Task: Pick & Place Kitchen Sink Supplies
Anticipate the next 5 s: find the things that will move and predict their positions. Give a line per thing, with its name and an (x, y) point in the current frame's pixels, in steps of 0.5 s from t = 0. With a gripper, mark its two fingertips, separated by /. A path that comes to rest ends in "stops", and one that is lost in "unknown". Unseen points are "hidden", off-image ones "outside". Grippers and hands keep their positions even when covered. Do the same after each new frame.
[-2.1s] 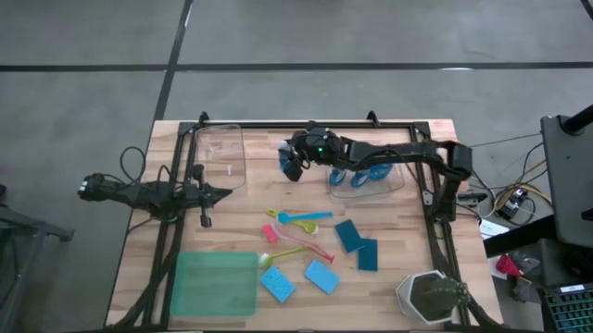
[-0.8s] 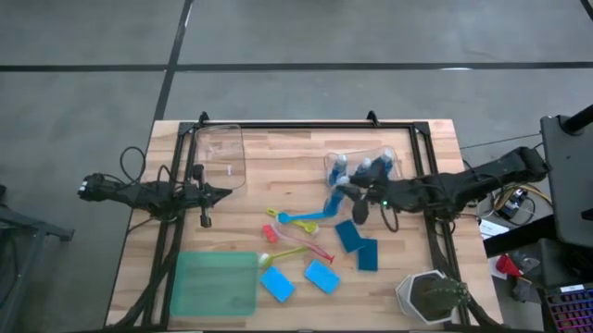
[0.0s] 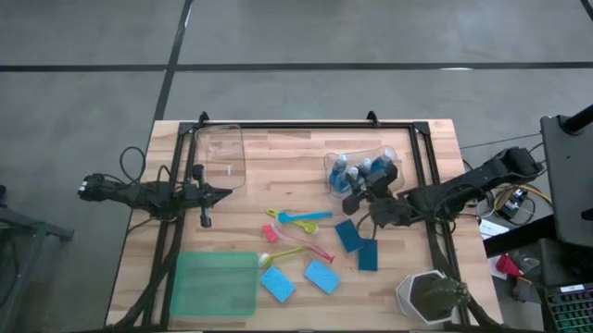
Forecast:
robot's right gripper: (347, 173)/(354, 168) (341, 178)/(348, 174) (340, 178)/(347, 174) (338, 176)/(348, 169) (334, 185)/(337, 181) (332, 198)/(332, 198) (327, 218)/(327, 218) (345, 219)/(345, 219) (370, 207)/(370, 207) (375, 206)/(375, 206) (374, 208)/(374, 208)

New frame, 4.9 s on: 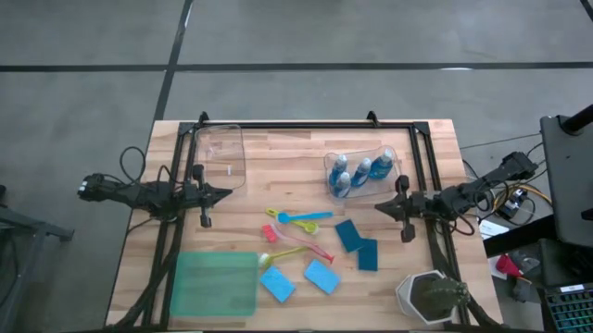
robot's left gripper: (232, 193)/(232, 193) (232, 193)/(232, 193) (222, 180)/(222, 180) (225, 175)/(225, 177) (262, 192)/(266, 207) (279, 195)/(284, 213) (282, 200)/(286, 216) (281, 206)/(285, 222) (283, 210)/(285, 222) (284, 216)/(284, 216) (278, 206)/(278, 207)

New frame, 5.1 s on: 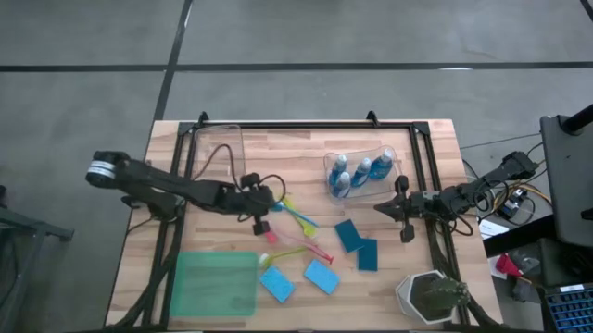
blue dish brush: (293, 213) (257, 177) (228, 149) (225, 152) (224, 156) (225, 158) (228, 160) stops
robot's left gripper: (273, 202)/(274, 203) (241, 172)/(241, 174) (208, 158)/(209, 159) (204, 167)/(206, 167) (206, 169)/(208, 169) (208, 172)/(210, 172) (207, 172)/(212, 173) (207, 172)/(217, 174) (243, 169)/(251, 176) (270, 203)/(272, 213) (278, 219)/(278, 232)

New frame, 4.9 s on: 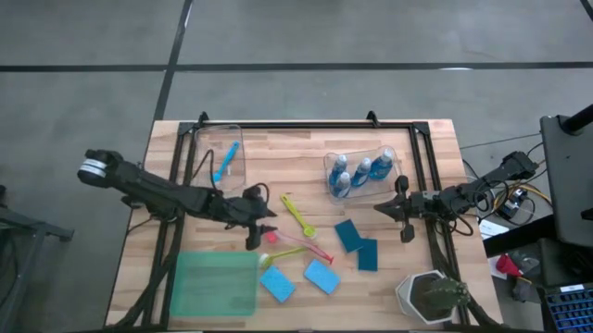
pink dish brush: (296, 241) (296, 241) (296, 241) (296, 240) (298, 235) (299, 232) (300, 232) (300, 232) (300, 230) (297, 228) (292, 227)
yellow-green dish brush: (298, 216) (298, 216) (298, 216) (298, 215) (297, 211) (296, 209) (296, 209) (296, 209) (296, 207) stops
robot's left gripper: (276, 217)/(277, 228) (277, 223)/(276, 235) (286, 227)/(286, 239) (289, 233)/(289, 245) (289, 231)/(289, 238) (291, 232)/(291, 234) (293, 232)/(293, 232) (291, 229)/(291, 239) (291, 229)/(291, 234) (292, 231)/(292, 234) (286, 230)/(286, 233)

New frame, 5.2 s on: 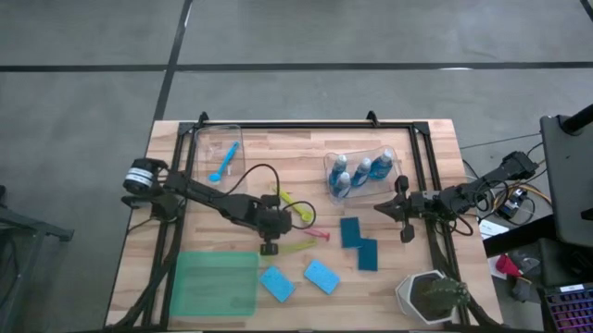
pink dish brush: (290, 227) (271, 198) (252, 170) (223, 155) (215, 154) (216, 156) (216, 159) stops
yellow-green dish brush: (294, 203) (290, 195) (286, 187) stops
robot's left gripper: (281, 228)/(281, 231) (260, 205)/(261, 208) (240, 175)/(242, 177) (214, 162)/(217, 164) (210, 164)/(214, 165) (211, 167)/(215, 167) (212, 168)/(216, 169) (211, 169)/(215, 171) (210, 169)/(215, 170) (210, 164)/(220, 169) (256, 166)/(262, 174)

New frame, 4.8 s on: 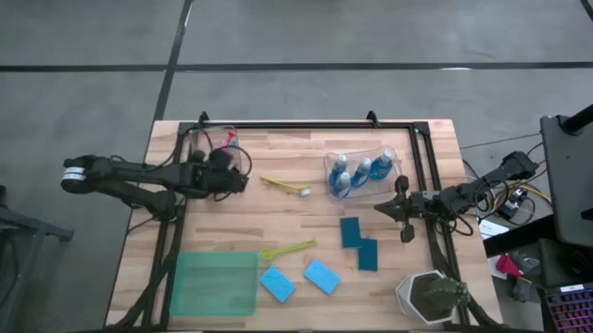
yellow-green dish brush: (286, 187) (286, 187) (286, 187) (286, 187) (286, 185) (274, 171) (236, 153) (220, 163) (220, 169) stops
robot's left gripper: (227, 158)/(237, 163) (272, 178)/(275, 188) (286, 176)/(288, 186) (289, 181)/(290, 191) (289, 186)/(289, 188) (286, 177)/(286, 178) (240, 145)/(240, 145) (223, 156)/(224, 156) (221, 160)/(224, 161) (259, 161)/(260, 163) (275, 213)/(275, 225)

